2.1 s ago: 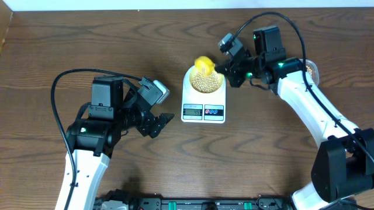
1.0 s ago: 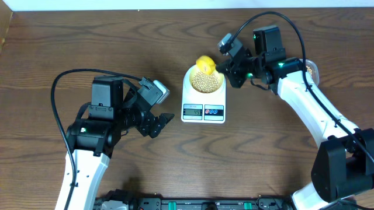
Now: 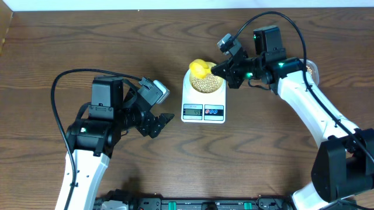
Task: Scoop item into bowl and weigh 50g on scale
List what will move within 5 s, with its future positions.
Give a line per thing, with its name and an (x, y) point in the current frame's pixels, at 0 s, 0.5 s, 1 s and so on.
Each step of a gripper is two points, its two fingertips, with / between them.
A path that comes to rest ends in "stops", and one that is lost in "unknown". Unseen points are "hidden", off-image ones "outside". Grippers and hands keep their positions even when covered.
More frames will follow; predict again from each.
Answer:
yellow measuring scoop: (207, 69) (210, 66) (212, 63) (231, 55) (261, 50) (284, 53) (302, 59) (314, 65) (306, 74) (302, 79) (300, 82)
robot's right gripper: (213, 71)/(213, 71) (218, 66)/(218, 66) (219, 63)/(219, 63) (239, 57)/(239, 57) (267, 52)/(267, 52) (292, 62)/(292, 62) (312, 69)/(312, 69) (314, 68)/(314, 68) (306, 69)/(306, 69) (305, 70)/(305, 70) (302, 73)/(302, 73)

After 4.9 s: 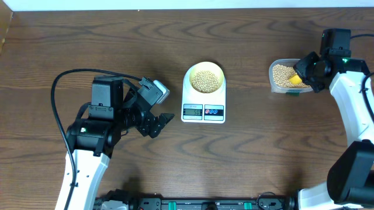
robot's right gripper: (303, 73)/(303, 73) (301, 71)/(305, 75) (297, 66)/(310, 80) (292, 65)/(316, 83) (290, 74)/(318, 85) (295, 79)/(327, 85) (297, 78)/(331, 82) stops

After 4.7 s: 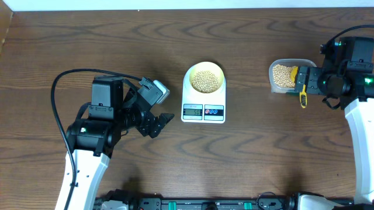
robot's left gripper: (155, 96)/(172, 115) (155, 96)/(172, 115) (155, 96)/(172, 115) (155, 96)/(172, 115) (155, 96)/(172, 115) (155, 96)/(172, 115) (155, 102)/(172, 121) (153, 118)/(171, 137) (151, 125)/(169, 146) (147, 127)/(167, 147) (141, 124)/(164, 139)

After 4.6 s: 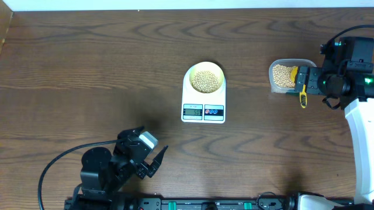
robot's left gripper: (145, 127)/(166, 146) (140, 123)/(163, 138) (136, 122)/(160, 134) (134, 118)/(159, 128) (129, 112)/(156, 122) (124, 109)/(152, 118) (124, 109)/(150, 116) (128, 115)/(152, 120) stops

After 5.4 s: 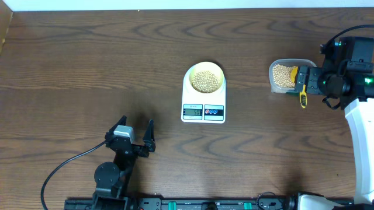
robot's left gripper: (127, 117)/(152, 121) (126, 117)/(151, 121) (116, 117)/(142, 119) stops

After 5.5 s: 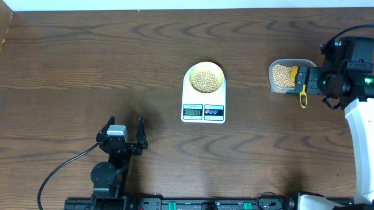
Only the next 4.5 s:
robot's right gripper: (297, 78)/(331, 82) (297, 78)/(331, 82) (301, 66)/(336, 70) (302, 64)/(338, 68) (305, 75)/(343, 77) (300, 90)/(337, 91) (297, 104)/(335, 105) (291, 111)/(328, 110) (283, 116)/(318, 114) (283, 117)/(317, 116)

